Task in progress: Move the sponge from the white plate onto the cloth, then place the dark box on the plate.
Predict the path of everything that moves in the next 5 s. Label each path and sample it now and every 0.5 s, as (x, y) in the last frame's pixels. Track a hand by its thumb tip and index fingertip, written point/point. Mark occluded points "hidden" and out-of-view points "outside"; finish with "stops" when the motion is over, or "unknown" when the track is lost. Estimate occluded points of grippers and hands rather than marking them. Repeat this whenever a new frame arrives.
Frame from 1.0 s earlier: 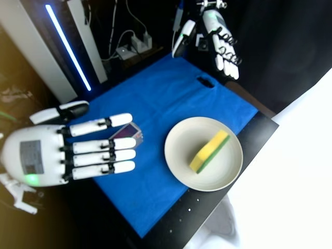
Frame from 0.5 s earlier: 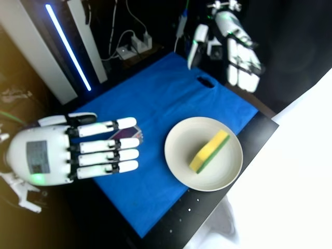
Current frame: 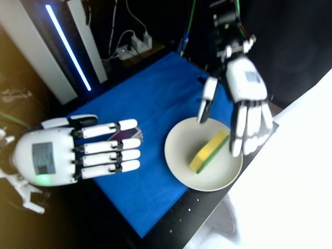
yellow and green sponge: (210, 151) (209, 150) (192, 105) (174, 78) (168, 85) (179, 98) (183, 101) stops
dark purple and grey box: (119, 147) (119, 147) (119, 147) (119, 147) (119, 147) (119, 147) (119, 147) (118, 147) (116, 141) (137, 131) (173, 138)
left robot hand: (96, 120)/(136, 123) (99, 119)/(137, 120) (100, 113)/(138, 115) (100, 111)/(138, 112) (98, 105)/(138, 109) (94, 100)/(138, 106) (97, 115)/(140, 119) (101, 131)/(140, 135) (109, 132)/(133, 139) (126, 122)/(157, 125) (160, 119)/(204, 129)
right robot hand: (200, 122)/(235, 155) (212, 136)/(226, 157) (198, 92)/(205, 109) (179, 66)/(183, 79) (174, 72)/(179, 88) (166, 65)/(189, 89) (162, 58)/(191, 79) (160, 52)/(191, 69) (159, 53)/(191, 69) (157, 53)/(190, 71) (156, 55)/(186, 74)

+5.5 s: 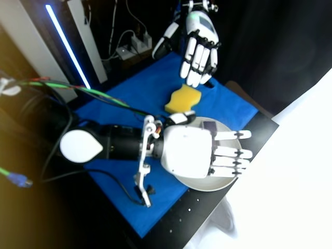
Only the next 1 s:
left robot hand: (195, 116)/(251, 134) (160, 83)/(237, 89) (73, 86)/(87, 92)
right robot hand: (155, 58)/(183, 77) (155, 52)/(186, 70) (164, 32)/(210, 38)

